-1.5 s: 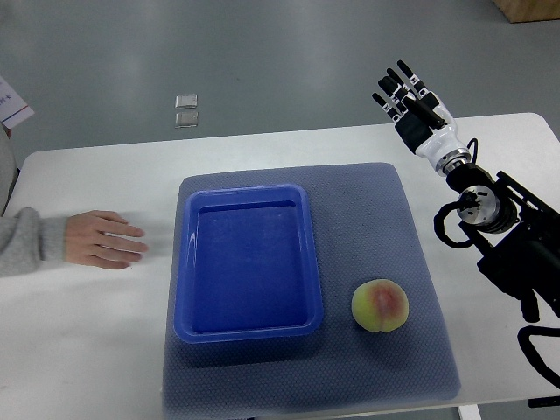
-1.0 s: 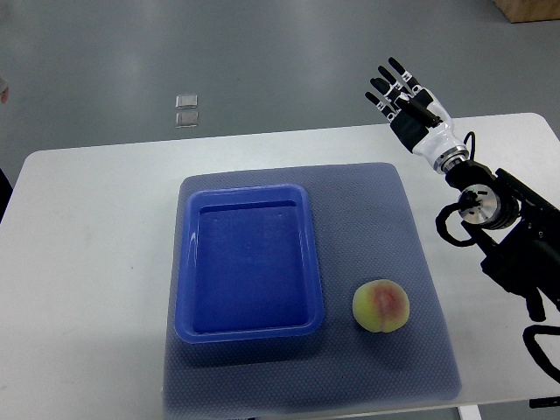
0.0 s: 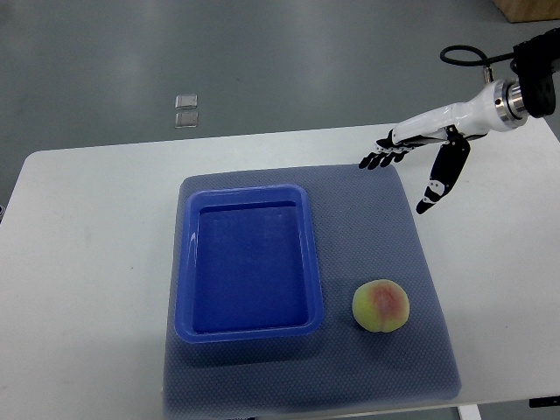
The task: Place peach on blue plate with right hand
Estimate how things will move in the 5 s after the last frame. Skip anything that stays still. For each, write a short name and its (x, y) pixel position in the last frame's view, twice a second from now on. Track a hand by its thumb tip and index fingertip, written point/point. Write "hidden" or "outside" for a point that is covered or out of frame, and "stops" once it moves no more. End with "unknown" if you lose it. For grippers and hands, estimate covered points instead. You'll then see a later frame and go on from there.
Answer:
yellow-red peach: (381, 305) (381, 305) (381, 305) (381, 301) (381, 294) (394, 222) (407, 131) (288, 167) (233, 229) (253, 246) (254, 246)
right robot hand: (419, 211)/(361, 166) (421, 275)/(361, 231) (414, 310)/(358, 266) (404, 316)/(355, 272) (394, 314)/(353, 274) (402, 246)/(361, 209) (416, 160)/(369, 120) (297, 191)/(258, 157) (239, 250)/(209, 218) (259, 267)/(230, 236) (247, 215)/(214, 165)

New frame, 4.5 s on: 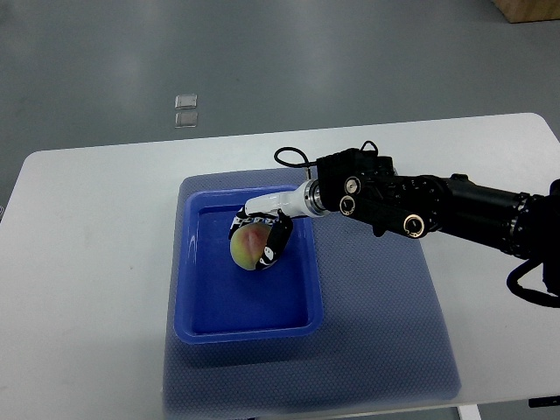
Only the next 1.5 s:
right robot hand: (259, 267)/(230, 236) (247, 215)/(214, 165) (293, 90)/(285, 35) (422, 89)/(414, 50)

